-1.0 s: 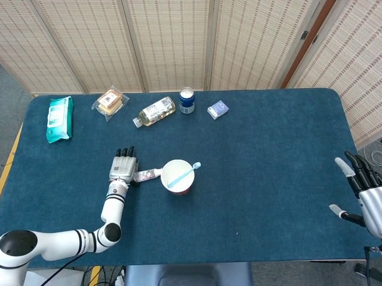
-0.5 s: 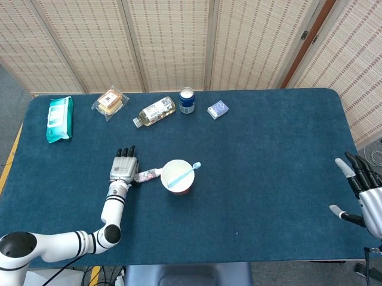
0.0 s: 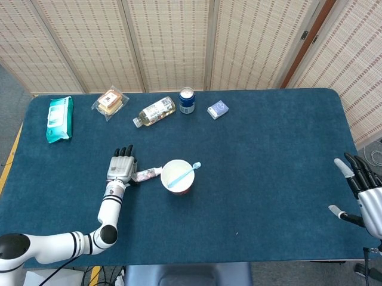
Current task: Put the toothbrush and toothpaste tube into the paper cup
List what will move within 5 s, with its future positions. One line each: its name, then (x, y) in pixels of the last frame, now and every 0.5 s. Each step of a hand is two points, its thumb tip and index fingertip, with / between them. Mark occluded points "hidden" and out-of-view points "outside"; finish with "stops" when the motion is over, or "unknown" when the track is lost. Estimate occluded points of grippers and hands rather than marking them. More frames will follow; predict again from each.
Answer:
floral toothpaste tube: (143, 176) (138, 173) (134, 171) (129, 169) (125, 165) (119, 163) (114, 168) (120, 174) (133, 178) (145, 181) (152, 182)
left robot hand: (138, 182)/(134, 175) (133, 181)/(130, 171) (131, 179)/(127, 168) (130, 175)/(125, 164) (127, 172)/(122, 161) (121, 170)/(116, 159) (117, 174)/(111, 163) (122, 181)/(116, 169) (135, 186)/(130, 173) (147, 189)/(143, 176) (154, 189)/(150, 176)
right robot hand: (329, 207)/(335, 160) (328, 207)/(334, 160) (326, 206)/(331, 160) (324, 206)/(329, 160) (323, 206)/(327, 160) (321, 207)/(326, 161) (320, 207)/(324, 162) (320, 208)/(324, 162) (324, 208)/(329, 162) (329, 208)/(337, 161) (334, 209)/(344, 162)

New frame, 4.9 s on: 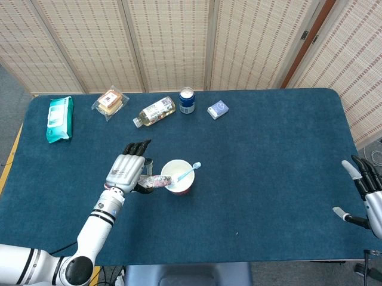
floral toothpaste tube: (152, 182) (156, 182) (163, 184) (171, 183) (173, 180) (171, 179) (168, 179) (169, 176) (169, 174) stops
light blue toothbrush: (184, 175) (184, 175) (184, 176) (186, 175) (186, 171) (183, 170) (178, 167) (181, 168) stops
left robot hand: (153, 189)/(149, 176) (158, 189)/(153, 177) (165, 192)/(161, 179) (170, 191)/(168, 178) (174, 187)/(171, 176) (173, 187)/(170, 175) (170, 187)/(170, 174) (169, 187)/(169, 171) (166, 192)/(170, 162) (152, 193)/(160, 150) (121, 193)/(129, 150)
right robot hand: (334, 209)/(343, 161) (337, 210)/(348, 163) (340, 211)/(352, 164) (342, 212)/(354, 165) (342, 212)/(354, 166) (340, 212)/(352, 166) (339, 212)/(351, 166) (339, 212)/(350, 166) (338, 212)/(350, 166) (342, 211)/(354, 164) (343, 210)/(355, 162)

